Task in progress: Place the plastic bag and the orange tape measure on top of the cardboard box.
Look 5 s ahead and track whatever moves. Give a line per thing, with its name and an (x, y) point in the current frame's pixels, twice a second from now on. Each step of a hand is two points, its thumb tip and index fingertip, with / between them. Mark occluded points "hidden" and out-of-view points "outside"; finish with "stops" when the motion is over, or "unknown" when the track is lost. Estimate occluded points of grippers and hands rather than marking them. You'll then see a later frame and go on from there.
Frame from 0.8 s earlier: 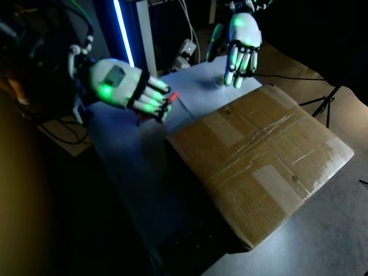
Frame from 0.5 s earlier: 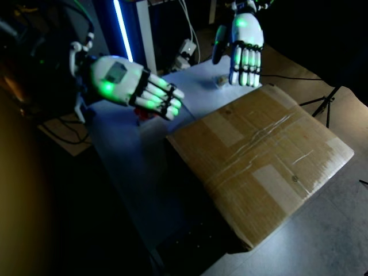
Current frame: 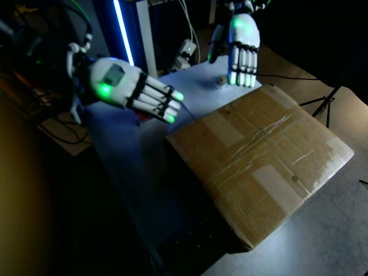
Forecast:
orange tape measure: (148, 112) (148, 112) (149, 112) (150, 113) (150, 113) (150, 110) (155, 102) (164, 106) (187, 131) (214, 153) (226, 160)
small plastic bag: (222, 81) (222, 81) (224, 84) (226, 85) (234, 75) (248, 56) (263, 38) (273, 40) (277, 77) (281, 109) (284, 126)
left robot hand: (144, 95)/(182, 98) (146, 101)/(186, 107) (145, 104)/(176, 108) (144, 106)/(169, 109) (143, 106)/(167, 108) (143, 102)/(169, 103) (148, 92)/(176, 92) (157, 95)/(186, 94) (180, 118)/(213, 116) (208, 139)/(246, 137) (221, 145)/(263, 144)
right robot hand: (210, 62)/(231, 84) (214, 71)/(233, 95) (217, 76)/(230, 97) (221, 80)/(229, 94) (228, 73)/(236, 81) (240, 53)/(252, 62) (254, 34)/(267, 43) (263, 33)/(279, 43) (265, 68)/(286, 78) (268, 102)/(289, 112) (271, 114)/(290, 128)

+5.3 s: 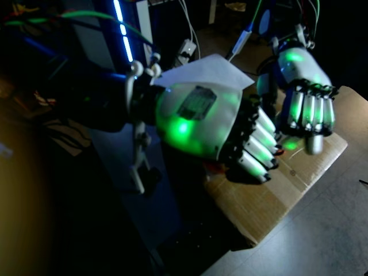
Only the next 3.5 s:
orange tape measure: (225, 160) (223, 155) (219, 144) (214, 135) stops
small plastic bag: (287, 135) (279, 127) (278, 126) hidden (278, 126) stops
left robot hand: (221, 144)/(262, 144) (220, 139)/(265, 138) (236, 124)/(296, 125) (238, 105)/(299, 111) (230, 75)/(299, 66) outside outside outside
right robot hand: (269, 120)/(289, 135) (266, 109)/(293, 140) (268, 101)/(302, 135) (272, 86)/(306, 116) (279, 49)/(316, 62) outside outside outside

